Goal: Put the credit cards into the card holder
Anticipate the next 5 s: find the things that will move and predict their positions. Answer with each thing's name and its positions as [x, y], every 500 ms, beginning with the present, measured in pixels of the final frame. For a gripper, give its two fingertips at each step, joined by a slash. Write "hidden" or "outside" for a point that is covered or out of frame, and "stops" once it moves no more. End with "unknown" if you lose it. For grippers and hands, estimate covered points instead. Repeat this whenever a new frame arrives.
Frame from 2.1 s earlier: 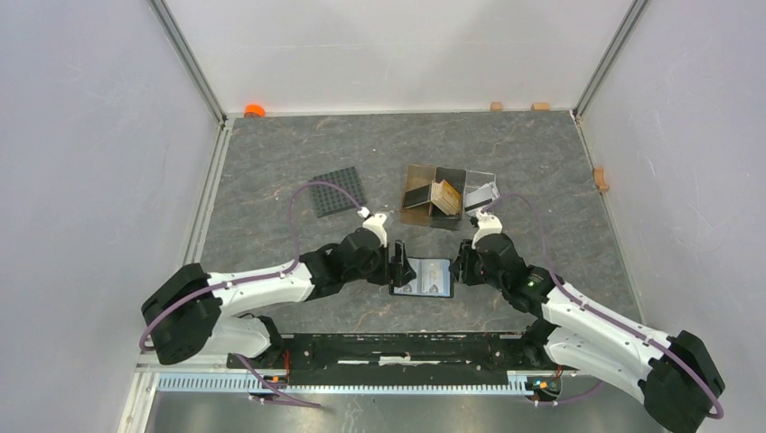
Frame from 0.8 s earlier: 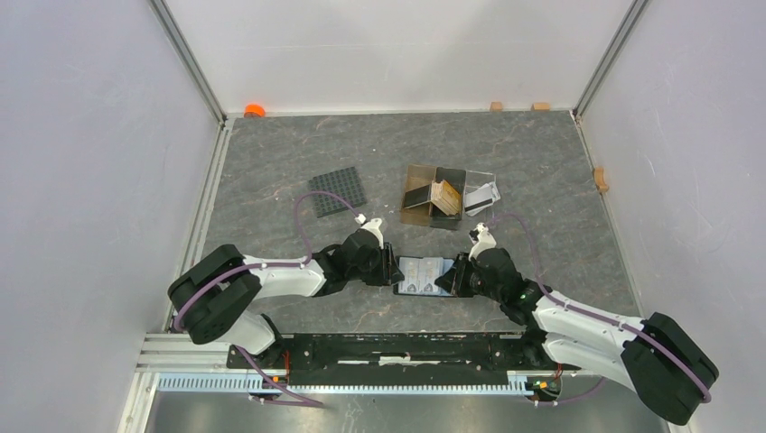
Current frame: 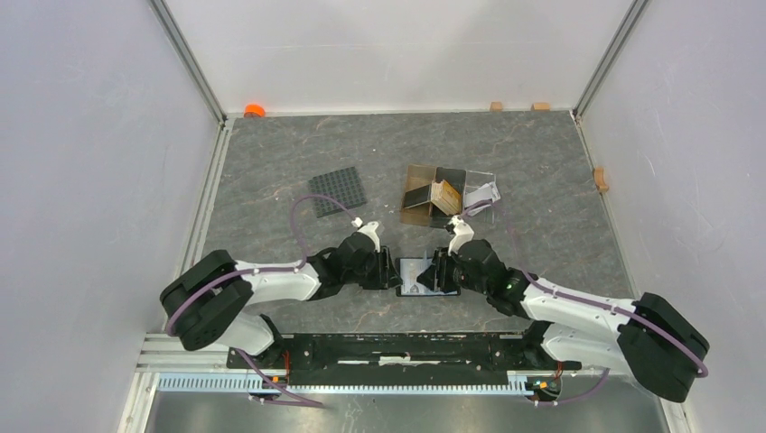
robot's left gripper: [391, 281]/[401, 281] [358, 272]/[383, 271] [332, 220]/[362, 223] [320, 224]/[351, 228] [321, 224]/[352, 229] [324, 226]/[354, 231] stops
robot's right gripper: [418, 278]/[425, 276] [405, 262]/[426, 254] [440, 195]/[472, 188] [477, 190]/[508, 185] [482, 200]/[510, 196] [489, 196]/[511, 193] [493, 196]/[500, 195] [492, 199]/[499, 198] stops

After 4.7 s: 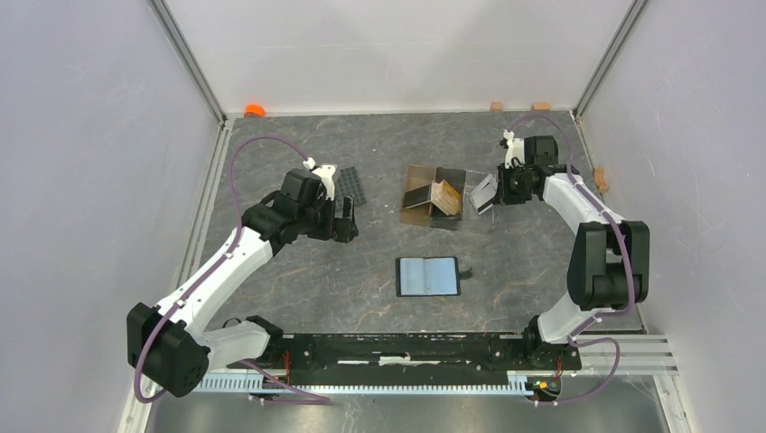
silver credit card with black stripe: [483, 194] [482, 195] [485, 195] [456, 199] [424, 231] [394, 286] [394, 278] [397, 267] [412, 255] [440, 272] [439, 275]
robot's left gripper: [326, 228]/[356, 232] [327, 228]/[357, 233] [328, 229]/[358, 234] [340, 231]/[366, 239] [367, 244]/[384, 261] [387, 270]/[394, 287] [395, 287]/[395, 287] [398, 264]/[398, 264] [392, 261]/[404, 269] [385, 276]/[404, 278] [386, 282]/[403, 283]
robot's right gripper: [497, 201]/[497, 201] [497, 205]/[497, 205] [502, 198]/[502, 198] [485, 191]/[485, 191] [432, 240]/[432, 240] [411, 285]/[411, 285] [405, 285]/[409, 262] [403, 277]/[403, 270] [414, 255]/[414, 255] [442, 273]/[442, 273] [440, 275]/[440, 275]

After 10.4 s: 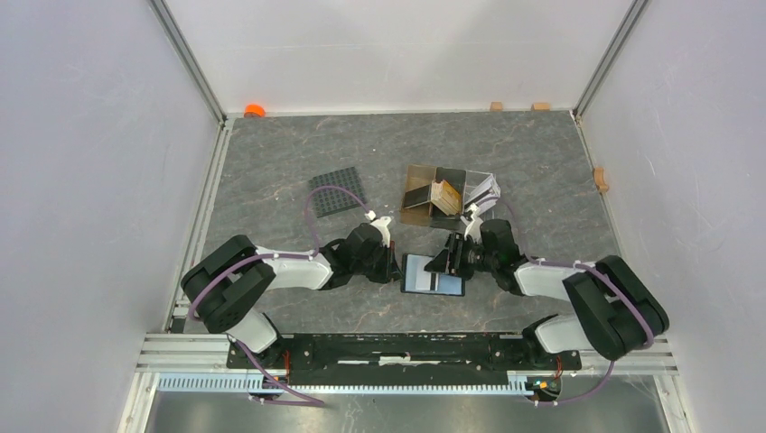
silver credit card with black stripe: [429, 276] [425, 276] [420, 275] [414, 277] stops
robot's left gripper: [402, 277]/[402, 277] [403, 277]/[403, 277] [403, 277]/[403, 277] [393, 281]/[396, 281] [360, 270]/[388, 273] [336, 226]/[365, 233] [332, 231]/[361, 238] stops
robot's right gripper: [426, 267]/[436, 269] [432, 265]/[444, 265] [417, 270]/[427, 269] [415, 261]/[435, 258] [467, 204]/[499, 199] [481, 204]/[510, 201] [479, 201]/[505, 198] [491, 196]/[518, 195] [497, 193]/[514, 193] stops

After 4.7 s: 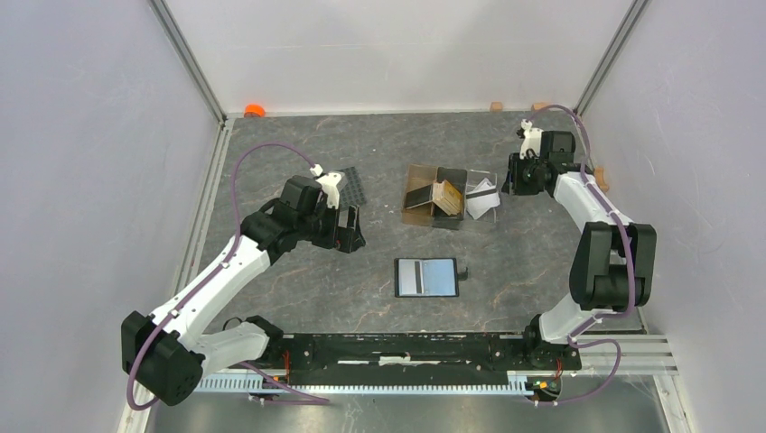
silver credit card with black stripe: [482, 197] [481, 198] [481, 198] [483, 197] [483, 197] [483, 196] [489, 185] [463, 204] [412, 249] [400, 272] [396, 277]
robot's left gripper: [335, 235]/[363, 242] [336, 236]/[364, 243] [336, 236]/[364, 243] [337, 236]/[365, 243] [338, 238]/[365, 245] [338, 238]/[365, 245] [338, 238]/[365, 245] [351, 232]/[375, 241] [385, 233]/[402, 250] [398, 271]/[399, 271] [393, 282]/[393, 282]
robot's right gripper: [505, 189]/[512, 189] [489, 198]/[511, 197] [487, 206]/[510, 205] [495, 196]/[510, 196] [498, 194]/[509, 193] [500, 195]/[500, 195] [506, 180]/[506, 180] [485, 178]/[485, 178] [423, 246]/[423, 246] [413, 263]/[413, 263] [426, 249]/[447, 234]

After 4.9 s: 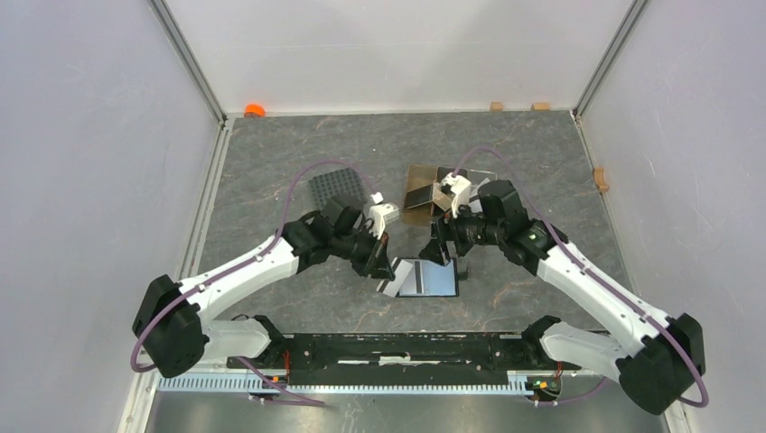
silver credit card with black stripe: [395, 278] [407, 276] [416, 276] [420, 278] [423, 279] [426, 279] [424, 278] stops
robot's left gripper: [394, 278]/[394, 278] [408, 276]/[408, 276] [415, 277]/[415, 277] [420, 278]/[420, 278] [424, 278]/[424, 278] [426, 278]/[426, 278] [425, 277]/[425, 277] stops
robot's right gripper: [421, 253]/[438, 237] [459, 265]/[481, 259] [464, 266]/[471, 264] [469, 268]/[469, 268] stops

